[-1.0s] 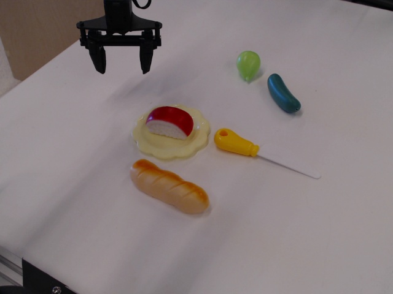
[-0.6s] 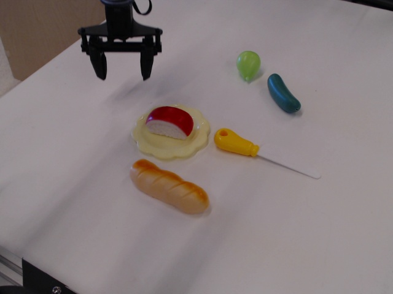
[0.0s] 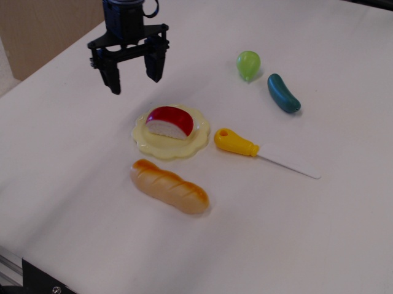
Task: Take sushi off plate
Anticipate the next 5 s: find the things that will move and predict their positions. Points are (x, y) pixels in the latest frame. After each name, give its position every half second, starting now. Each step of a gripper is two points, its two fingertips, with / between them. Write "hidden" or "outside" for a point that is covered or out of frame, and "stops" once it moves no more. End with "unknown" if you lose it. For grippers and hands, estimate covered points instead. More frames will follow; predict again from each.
red and white toy sushi: (170, 123) (170, 123) (170, 123) (171, 122) (180, 118) (182, 95) (234, 83) (282, 103) (310, 115) (310, 119) (311, 133)
black robot gripper: (117, 94)/(157, 81) (157, 111)/(192, 96) (168, 117)/(199, 100) (166, 135)/(196, 118) (172, 135)/(195, 121) (172, 112)/(197, 99) (219, 99)/(249, 91) (264, 118)/(297, 115) (291, 129)/(325, 131) (290, 130)/(326, 133) (281, 132)/(329, 138)

